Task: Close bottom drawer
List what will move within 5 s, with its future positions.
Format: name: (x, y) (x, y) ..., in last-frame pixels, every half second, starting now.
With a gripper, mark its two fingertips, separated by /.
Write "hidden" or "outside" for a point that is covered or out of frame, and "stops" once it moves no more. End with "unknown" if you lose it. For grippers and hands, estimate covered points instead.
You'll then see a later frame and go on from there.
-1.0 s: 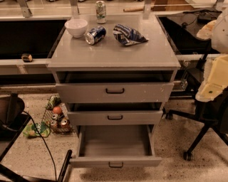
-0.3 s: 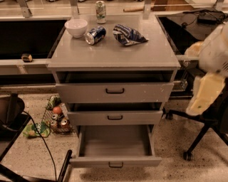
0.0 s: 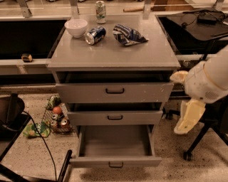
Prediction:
white gripper with yellow fingers: (171, 78)/(177, 132) (157, 97)/(165, 147) (154, 105)/(164, 153) (149, 125)/(160, 168) (146, 134)/(158, 175) (144, 140)/(156, 179) (142, 144)/(152, 180) (141, 156)/(151, 181) (139, 172)/(146, 181) (137, 180)/(140, 181) (138, 181)/(140, 181)

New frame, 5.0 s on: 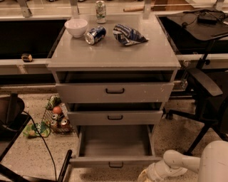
grey bottom drawer with black handle: (115, 146) (115, 146) (115, 146) (115, 146) (115, 144) (115, 143) (115, 140) (115, 136) (115, 136) (115, 135) (115, 132)
white gripper with yellow fingers: (138, 181)/(140, 181) (140, 176)/(142, 179) (141, 171)/(143, 174) (142, 167)/(143, 171) (141, 164)/(142, 167) (140, 160)/(142, 171) (140, 154)/(144, 175) (140, 149)/(145, 175) (137, 151)/(140, 165) (139, 150)/(140, 156) (140, 144)/(141, 155)

